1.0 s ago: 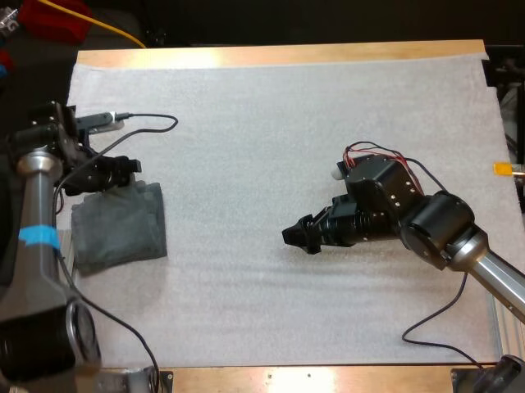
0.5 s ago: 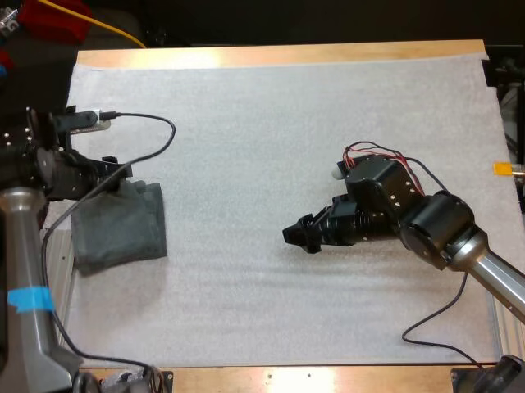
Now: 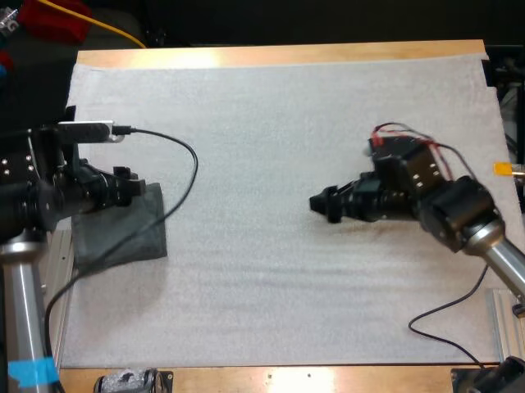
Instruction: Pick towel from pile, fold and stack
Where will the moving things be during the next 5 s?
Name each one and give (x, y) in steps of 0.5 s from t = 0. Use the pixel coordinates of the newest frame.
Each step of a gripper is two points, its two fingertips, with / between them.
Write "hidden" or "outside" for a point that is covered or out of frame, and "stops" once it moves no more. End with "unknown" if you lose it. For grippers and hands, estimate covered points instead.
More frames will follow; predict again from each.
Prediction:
robot's left gripper: (94, 175)/(136, 165) (86, 186)/(130, 178) (94, 189)/(137, 182) (86, 199)/(135, 197) (51, 240)/(108, 243) (31, 313)/(94, 319) (35, 388)/outside (57, 384)/outside (99, 343)/(147, 352) (120, 292)/(164, 301) (123, 285)/(167, 295)
robot's right gripper: (312, 204)/(346, 184) (370, 180)/(409, 167) (452, 161)/(499, 156) (472, 171)/outside (490, 194)/outside (507, 243)/outside (515, 303)/outside (494, 320)/outside (473, 297)/outside (463, 283)/(515, 271) (455, 285)/(503, 275)

